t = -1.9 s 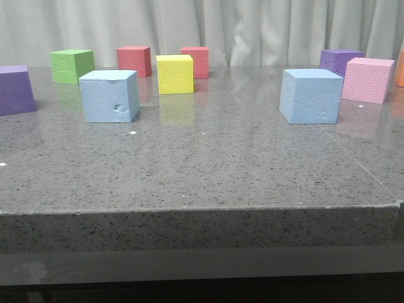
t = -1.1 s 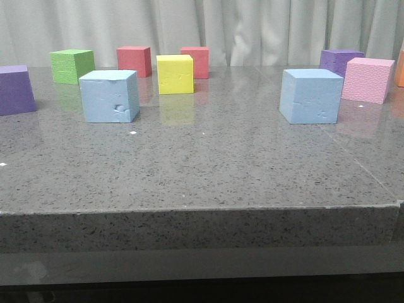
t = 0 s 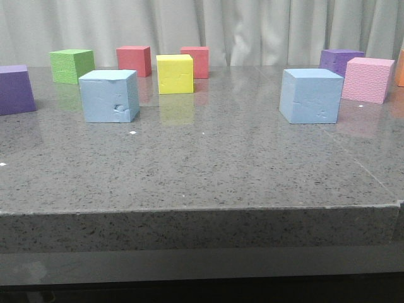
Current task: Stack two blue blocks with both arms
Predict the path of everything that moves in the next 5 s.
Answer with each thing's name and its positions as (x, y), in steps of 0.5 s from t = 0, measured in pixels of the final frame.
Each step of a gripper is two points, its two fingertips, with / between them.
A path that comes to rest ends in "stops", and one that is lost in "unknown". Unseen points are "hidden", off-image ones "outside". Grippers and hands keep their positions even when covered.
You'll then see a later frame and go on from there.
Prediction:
light blue foam block: (311, 96) (311, 96) (311, 96) (311, 96) (311, 96) (311, 96) (311, 96) (311, 96) (311, 96) (299, 51) (244, 73)
robot's right gripper: outside outside outside outside outside outside (303, 2)/(353, 7) (277, 43)/(325, 47) (274, 88)/(314, 91) (256, 42)/(292, 47) (207, 62)/(245, 65)

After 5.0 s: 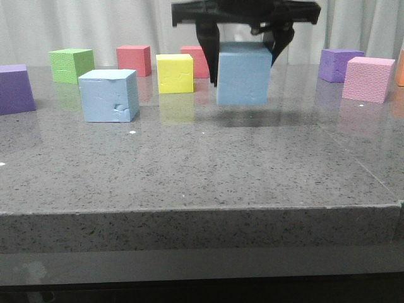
light blue foam block: (243, 73) (242, 83) (241, 94) (240, 100) stops
robot's left gripper: outside outside outside outside outside outside outside outside outside (92, 27)/(137, 25) (101, 68)/(143, 68)
robot's right gripper: (207, 63)/(245, 66) (205, 89)/(243, 90) (196, 26)/(248, 31) outside outside outside stops

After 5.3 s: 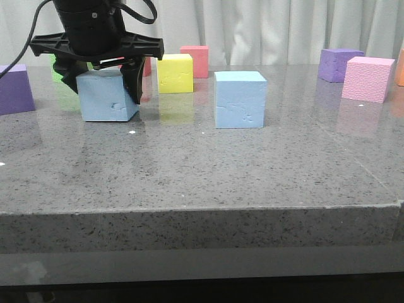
light blue foam block: (108, 95) (159, 36) (220, 21) (231, 35) (242, 49) (244, 52) stops
robot's left gripper: (107, 69)/(140, 69) outside outside outside/(267, 10) (259, 9)/(268, 25) (252, 11)/(263, 27) outside outside outside outside outside

